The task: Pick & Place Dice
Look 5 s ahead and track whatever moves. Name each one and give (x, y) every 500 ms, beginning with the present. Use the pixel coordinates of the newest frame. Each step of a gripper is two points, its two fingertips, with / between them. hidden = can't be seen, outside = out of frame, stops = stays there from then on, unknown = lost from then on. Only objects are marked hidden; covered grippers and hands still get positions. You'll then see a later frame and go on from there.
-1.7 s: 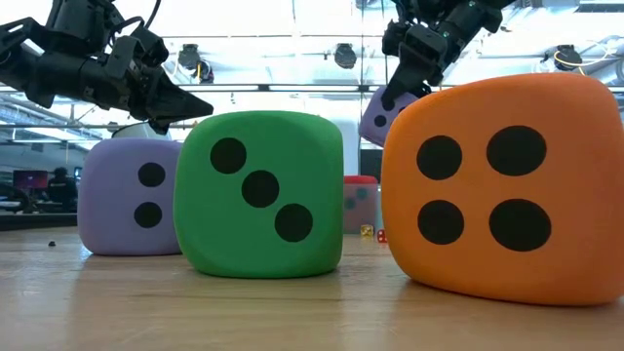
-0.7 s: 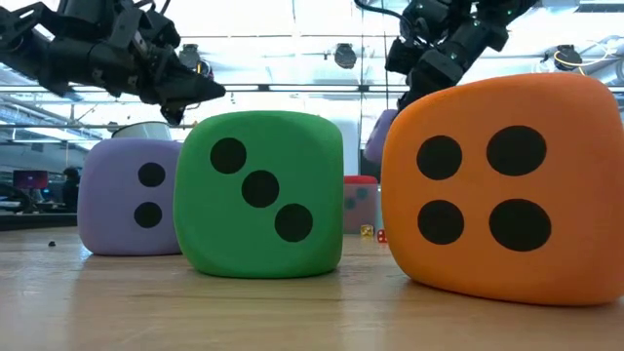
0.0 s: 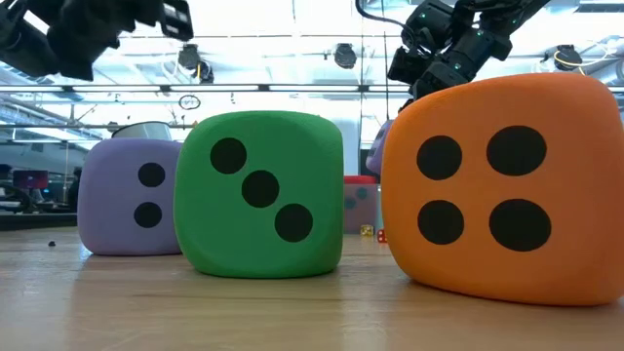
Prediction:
purple foam die: (397, 150) (397, 150) (397, 150) (397, 150) (396, 148) (394, 147) (393, 148) (396, 151) (407, 159) hidden hidden
robot's left gripper: outside (223, 12)/outside (222, 12)/outside (222, 12)/outside (236, 57)/(232, 36) (272, 89)/(273, 84) (362, 84)/(362, 82) (394, 104)/(394, 104) (393, 136)/(394, 135) (370, 76)/(370, 75) (257, 26)/(257, 25)
robot's right gripper: (394, 137)/(388, 146) (394, 137)/(389, 146) (394, 136)/(389, 146) (394, 136)/(389, 146) (394, 136)/(389, 146) (392, 132)/(383, 143) (388, 134)/(385, 144) (386, 132)/(382, 142) (390, 134)/(391, 148) (398, 116)/(398, 131) (417, 57)/(405, 90)

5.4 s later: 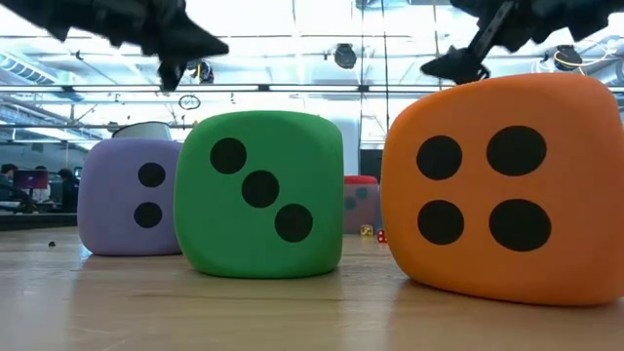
orange foam die: (508, 188) (508, 188) (508, 188) (508, 188) (474, 191) (458, 180) (457, 126) (463, 67) (468, 59) (475, 79) (445, 89)
robot's left gripper: (228, 50)/(228, 49) (214, 86)/(214, 86) (212, 81)/(211, 78) stops
robot's right gripper: (451, 1)/(421, 67) (475, 34)/(479, 113) (486, 71)/(497, 160) (485, 111)/(487, 201) (463, 182)/(465, 221) (461, 179)/(462, 208) (460, 95)/(459, 121) (462, 46)/(461, 69) (467, 27)/(467, 39) (473, 43)/(473, 52) (440, 47)/(441, 52)

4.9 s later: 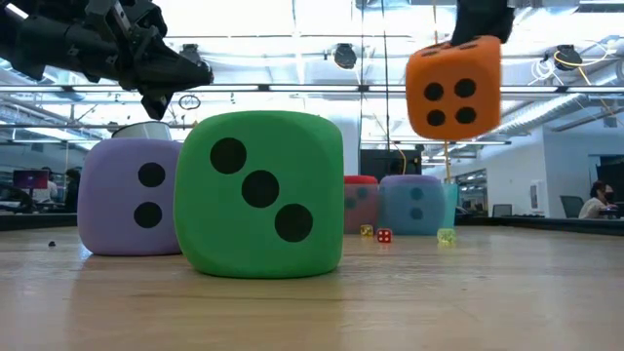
orange foam die: (453, 89) (410, 88) (381, 103) (352, 94) (336, 97) (339, 125) (342, 147) hidden hidden hidden hidden
robot's right gripper: (451, 54)/(451, 59) (416, 56)/(416, 58) (388, 73)/(389, 74) (354, 66)/(354, 66) (347, 55)/(347, 55) (362, 89)/(362, 89) (342, 117)/(342, 117) (331, 166)/(331, 166) (331, 171)/(331, 171) (330, 174)/(330, 161) (330, 94)/(332, 93)

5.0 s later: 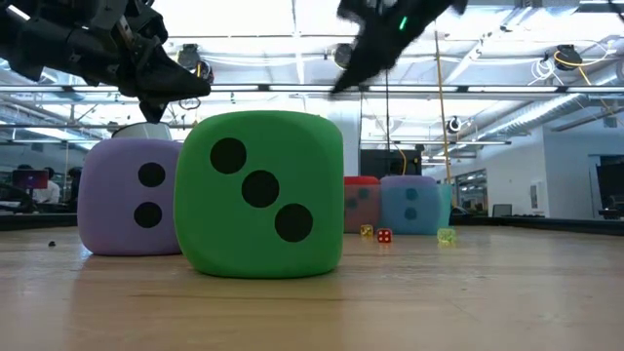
robot's left gripper: (210, 91)/(210, 88) (210, 90)/(210, 88) (201, 62)/(201, 61) (192, 59)/(192, 59) (166, 27)/(163, 24) (176, 35)/(174, 33) (186, 81)/(186, 78) (178, 102)/(174, 97) (180, 112)/(159, 83) (174, 140)/(151, 142) (149, 153)/(124, 168)
robot's right gripper: (330, 94)/(332, 93) (404, 2)/(400, 11) (452, 44)/(452, 44) (459, 78)/(459, 78) (477, 56)/(477, 56) (468, 62)/(466, 64) (486, 30)/(485, 30) (487, 27)/(486, 27) (487, 35)/(485, 36) stops

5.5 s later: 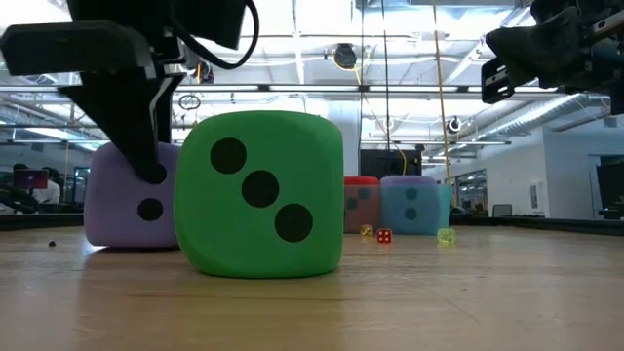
purple foam die: (140, 195) (130, 167) (123, 120) (80, 196) (82, 198) (82, 198) (83, 195) (110, 153) (143, 100) (176, 47) (245, 22)
robot's left gripper: (145, 184)/(133, 202) (148, 117)/(140, 120) outside outside (101, 120)/(65, 121) (93, 144)/(57, 167) (89, 174)/(64, 200) (89, 186)/(78, 196) (100, 114)/(96, 113) (172, 37)/(169, 32) (228, 13)/(228, 13)

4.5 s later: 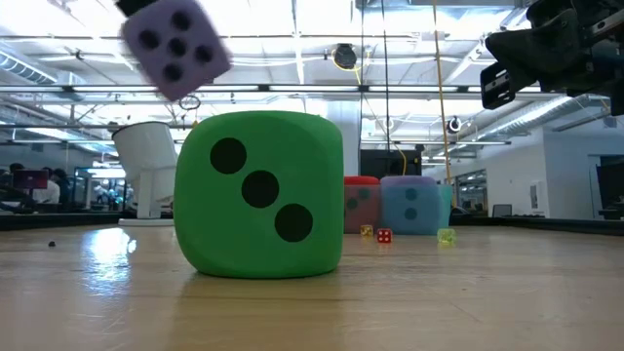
purple foam die: (176, 47) (245, 22) hidden hidden hidden hidden hidden hidden hidden hidden hidden
robot's left gripper: (172, 37)/(169, 32) (228, 13)/(228, 13) (285, 89)/(285, 89) (249, 30)/(249, 30) (204, 48)/(204, 48) (179, 65)/(179, 65) (175, 100)/(175, 100) (172, 122)/(172, 122) (176, 98)/(176, 98) (176, 102)/(176, 101) (172, 123)/(172, 122)
robot's right gripper: (486, 40)/(485, 41) (486, 40)/(485, 41) (486, 41)/(485, 42) (483, 47)/(482, 47) (464, 59)/(464, 59) (460, 49)/(460, 49) (457, 68)/(456, 68) (448, 73)/(448, 73) (405, 85)/(405, 85) (353, 57)/(353, 60) (257, 33)/(272, 57)

